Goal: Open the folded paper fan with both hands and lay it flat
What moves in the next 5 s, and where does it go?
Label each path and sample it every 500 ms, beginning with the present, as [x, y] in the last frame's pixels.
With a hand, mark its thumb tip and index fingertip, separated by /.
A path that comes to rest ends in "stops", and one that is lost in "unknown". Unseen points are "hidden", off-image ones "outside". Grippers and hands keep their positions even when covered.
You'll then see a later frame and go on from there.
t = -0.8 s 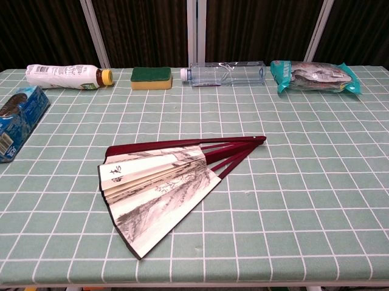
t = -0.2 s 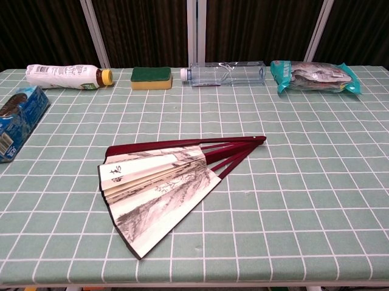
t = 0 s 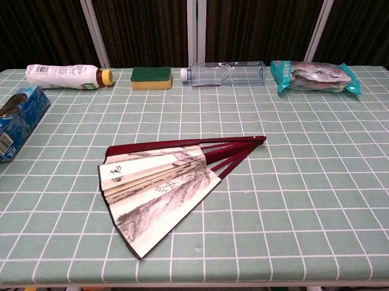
paper folding fan with dark red ribs: [165, 183] [165, 183] [165, 183] [165, 183] [166, 183] [165, 186] [149, 155] [134, 90] [139, 35] [142, 24] [145, 25]
left robot hand: outside outside [148, 132]/[168, 110] [164, 149]/[181, 130] [171, 155]/[185, 139] [176, 156]/[185, 141] [168, 119]/[170, 105] [159, 82]/[157, 68] outside outside outside
right robot hand: outside outside outside outside outside outside outside outside [303, 80]/[277, 56] [234, 56]/[228, 43] [229, 37]/[229, 25]

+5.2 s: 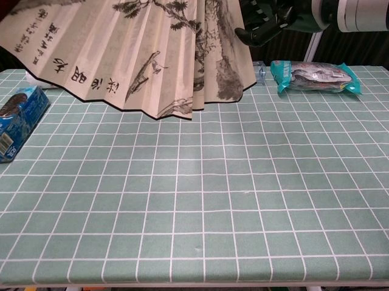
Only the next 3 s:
paper folding fan with dark red ribs: [148, 27] [176, 38] [198, 56] [206, 76] [210, 116] [196, 149] [196, 149]
left robot hand: outside [106, 23]/[97, 9] [121, 62]/[124, 44] [134, 100]/[146, 71] [136, 149]/[184, 89] [133, 160]/[176, 89] outside
right robot hand: [236, 30]/[235, 19] [294, 2]/[299, 1] [323, 16]/[320, 7] [331, 41]/[316, 32] [337, 76]/[316, 38] [351, 112]/[329, 44] outside

